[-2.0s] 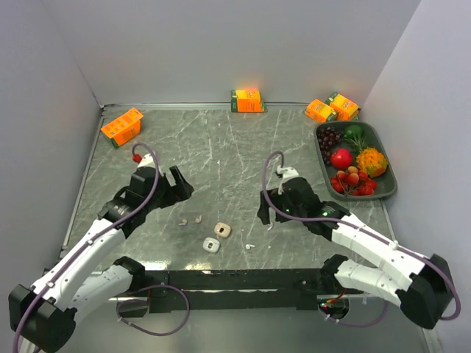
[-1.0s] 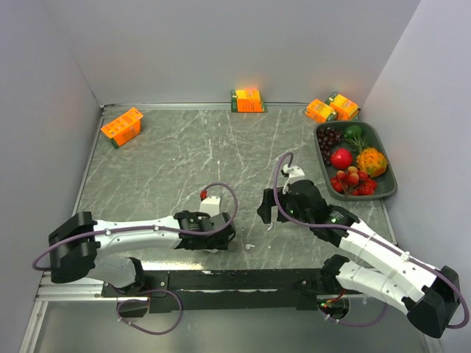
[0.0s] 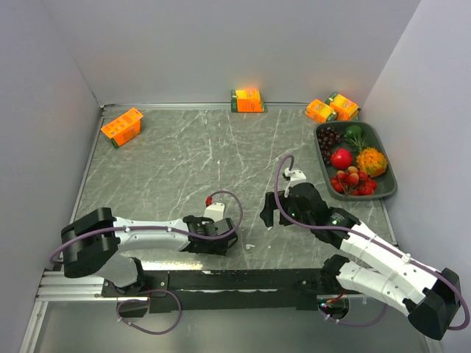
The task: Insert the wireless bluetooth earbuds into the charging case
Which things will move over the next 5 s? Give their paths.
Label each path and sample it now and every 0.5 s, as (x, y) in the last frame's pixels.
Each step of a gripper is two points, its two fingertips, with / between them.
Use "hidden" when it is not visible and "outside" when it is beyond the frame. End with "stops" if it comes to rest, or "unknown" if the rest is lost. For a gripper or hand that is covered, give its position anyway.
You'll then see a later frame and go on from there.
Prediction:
robot's left gripper: (201, 244)/(221, 248) (202, 245)/(218, 248) (220, 221)/(235, 227) (227, 214)/(237, 228) (229, 211)/(239, 225) (228, 210)/(238, 225) (227, 209)/(237, 224) stops
robot's right gripper: (261, 214)/(283, 210) (262, 216)/(284, 212) (255, 203)/(277, 198) (246, 196)/(266, 188) (234, 214)/(252, 204) (228, 217)/(246, 207) (228, 215)/(247, 206) (231, 212)/(250, 203) (231, 210)/(251, 201) (227, 213)/(245, 204) (229, 210)/(248, 202)

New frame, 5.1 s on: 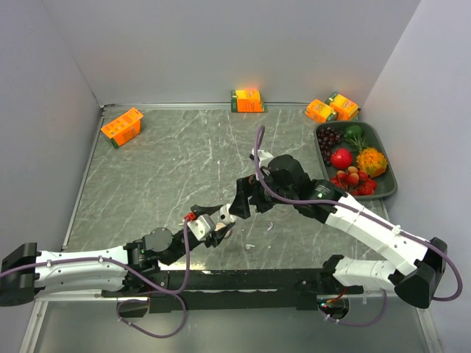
white charging case: (227, 214) (228, 213) (228, 215) (229, 215) (233, 215) (245, 212) (251, 214) (247, 215) (242, 216) (239, 216) (238, 216)
robot's left gripper: (224, 207)/(235, 222) (223, 207)/(234, 221) (224, 206)/(234, 221) (224, 207)/(235, 222) (224, 207)/(236, 225) (214, 203)/(231, 229) (227, 193)/(233, 217) (233, 204)/(234, 230) (235, 206)/(236, 230) (238, 213)/(238, 226) (238, 217)/(238, 225)
robot's right gripper: (230, 210)/(249, 201) (232, 209)/(250, 201) (228, 207)/(237, 203) (230, 206)/(235, 204) (235, 207)/(235, 207) (248, 195)/(248, 195) (252, 202)/(252, 202) (246, 204)/(246, 203) (240, 207)/(240, 206) (235, 207)/(235, 206) (235, 207)/(235, 206)

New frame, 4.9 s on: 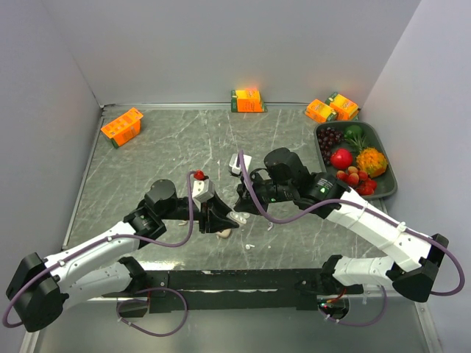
white charging case: (238, 216) (237, 214) (231, 205) (219, 197) (216, 196) stops
white earbud: (270, 227) (270, 227) (270, 227) (270, 227) (270, 227) (270, 227) (270, 227) (270, 227) (277, 213) (283, 213) hidden
robot's left gripper: (238, 217)/(238, 225) (237, 216)/(237, 223) (231, 207)/(233, 214) (216, 198)/(219, 204) stops
robot's right gripper: (235, 207)/(235, 206) (231, 212)/(235, 199) (241, 195)/(249, 183) (262, 209)/(275, 207) (266, 222)/(278, 223) (266, 222)/(275, 225) (268, 223)/(273, 225) (272, 222)/(274, 222) (272, 207)/(273, 207) (271, 205)/(273, 205) (267, 213)/(276, 212)

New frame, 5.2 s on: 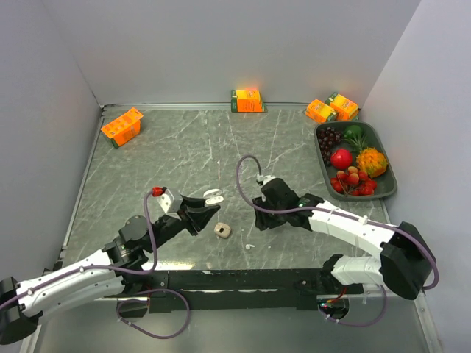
robot's right gripper: (257, 225)/(266, 221) (243, 244)/(254, 237) (246, 248)/(255, 241) (246, 244)/(250, 241) (247, 239)/(249, 238) (248, 235)/(258, 232) (254, 250)/(260, 247) (259, 247)/(260, 247) (254, 237)/(265, 234) (248, 243)/(258, 241) (249, 244)/(257, 243)

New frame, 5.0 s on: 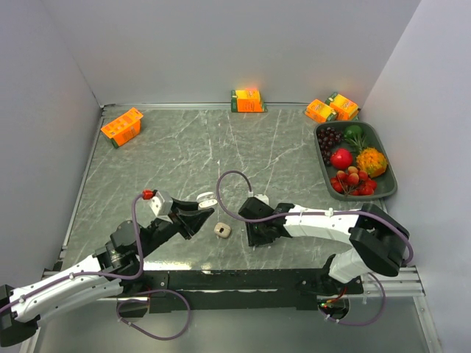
white charging case: (207, 200) (207, 200) (209, 199) (219, 191) (226, 186) (229, 188) stops
white earbud: (252, 245) (255, 244) hidden (257, 169) (249, 170) (240, 178) (237, 181) stops
robot's left gripper: (209, 204)/(213, 209) (209, 204)/(213, 209) (210, 202)/(215, 207) (221, 194)/(226, 199) (228, 189)/(233, 195) stops
robot's right gripper: (249, 244)/(257, 243) (253, 242)/(256, 242) (251, 206)/(255, 205) (255, 171)/(259, 171) (245, 173)/(249, 171) (238, 178)/(242, 175) (235, 182)/(239, 179) stops

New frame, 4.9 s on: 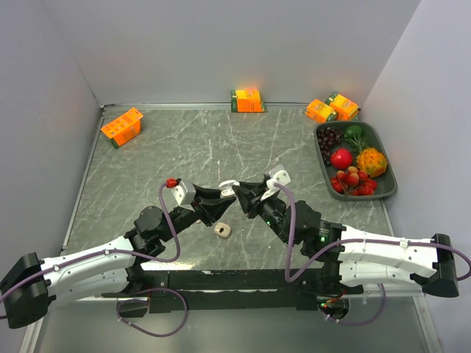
white charging case: (229, 188) (230, 189) (230, 188) (228, 185) (220, 186) (212, 189) stops
white earbud: (236, 184) (236, 186) (236, 189) (233, 187) (225, 188) (217, 191) stops
robot's left gripper: (230, 191)/(235, 197) (231, 192)/(235, 197) (231, 192)/(235, 198) (229, 188)/(234, 193) (222, 189)/(227, 195) (214, 193)/(218, 198) stops
robot's right gripper: (234, 185)/(238, 182) (235, 186)/(239, 183) (233, 189)/(239, 185) (235, 188)/(249, 179) (278, 183)/(292, 183) (276, 221)/(287, 221) (283, 219)/(283, 219) (284, 215)/(284, 215) (283, 196)/(283, 196) (280, 192)/(292, 194) (281, 198)/(292, 199)

